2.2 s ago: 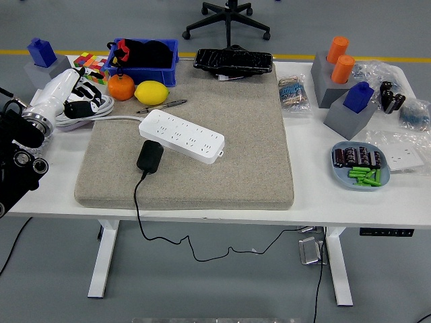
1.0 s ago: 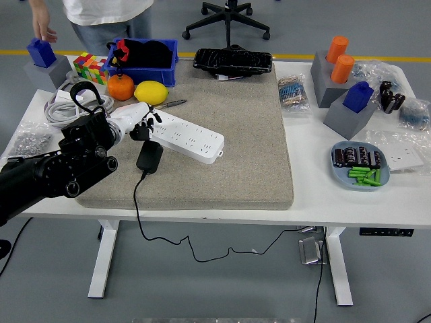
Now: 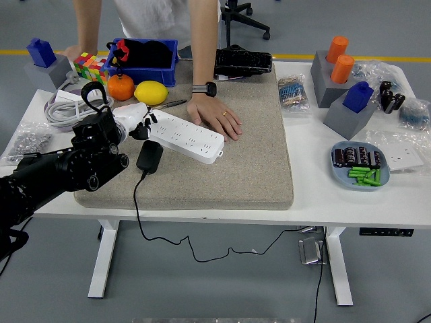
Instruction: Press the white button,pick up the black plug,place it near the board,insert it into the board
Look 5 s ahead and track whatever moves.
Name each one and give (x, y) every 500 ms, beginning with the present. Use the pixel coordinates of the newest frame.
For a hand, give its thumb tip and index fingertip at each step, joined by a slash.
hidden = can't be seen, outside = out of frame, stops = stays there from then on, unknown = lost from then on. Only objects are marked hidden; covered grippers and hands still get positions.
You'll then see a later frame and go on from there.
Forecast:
white and black robot hand: (147, 120)/(156, 122) (146, 121)/(154, 122) (150, 121)/(157, 122) (151, 104)/(161, 104) (144, 103)/(146, 93) (157, 121)/(137, 101) (159, 144)/(135, 124) (165, 161)/(142, 134) (167, 171)/(151, 139) (167, 169)/(153, 141) (167, 166)/(154, 142)

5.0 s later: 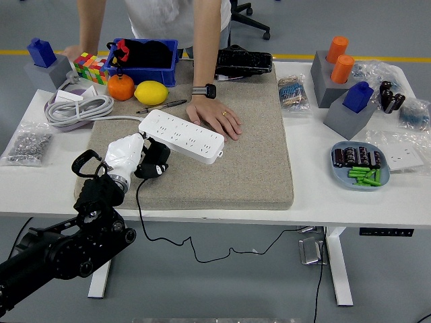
black plug adapter: (156, 158) (158, 159) (160, 155) (163, 143) (168, 130) (174, 132) (172, 134) (169, 136) (168, 137) stops
white and black robot hand: (167, 166)/(154, 142) (169, 166)/(157, 142) (171, 163)/(159, 139) (174, 151)/(163, 126) (179, 139)/(168, 113) (185, 141)/(175, 116) (182, 143)/(174, 119) (179, 144)/(170, 120) (178, 145)/(169, 121) (179, 146)/(170, 122) (178, 150)/(169, 124)

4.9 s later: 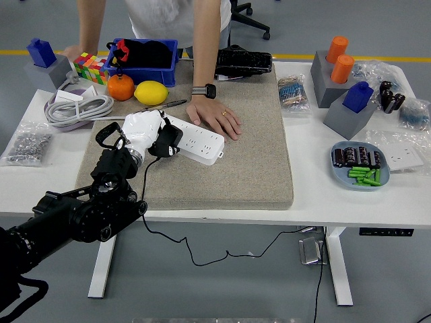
white and black robot hand: (178, 149)/(169, 124) (178, 151)/(170, 124) (182, 149)/(171, 122) (192, 144)/(172, 122) (196, 135)/(171, 107) (188, 129)/(163, 94) (171, 136)/(158, 106) (166, 150)/(169, 134) (171, 154)/(179, 133) (174, 155)/(181, 132) (176, 153)/(181, 130)

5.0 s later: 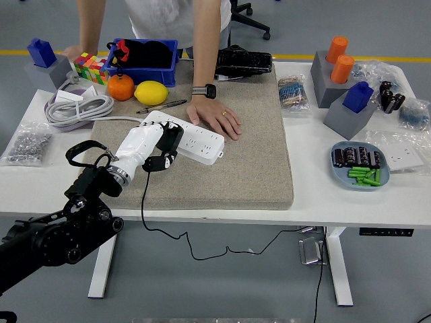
white and black robot hand: (176, 153)/(181, 130) (181, 151)/(185, 129) (184, 150)/(188, 126) (183, 149)/(187, 126) (186, 151)/(190, 126) (191, 145)/(190, 117) (176, 111)/(158, 81) (119, 95)/(92, 68) (73, 82)/(40, 56) (49, 67)/(13, 42) (40, 67)/(3, 43)
human hand on the left: (88, 57)/(70, 61) (88, 57)/(70, 61) (88, 57)/(70, 61) (88, 57)/(70, 61) (88, 57)/(70, 61) (88, 57)/(70, 61) (88, 57)/(70, 61) (63, 35)/(69, 47) outside outside outside
human hand on the right: (196, 124)/(226, 141) (196, 124)/(226, 141) (196, 124)/(226, 141) (196, 124)/(226, 141) (196, 124)/(226, 141) (196, 124)/(226, 141) (196, 124)/(226, 141) (197, 74)/(209, 88) (93, 24)/(99, 31) outside outside

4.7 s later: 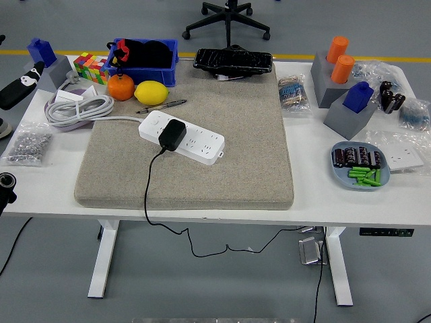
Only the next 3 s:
white and black robot hand: (42, 63)/(5, 37) (38, 70)/(1, 47) (43, 76)/(7, 53) (47, 82)/(14, 60) (52, 89)/(22, 68) (58, 94)/(30, 73) (58, 94)/(30, 73)

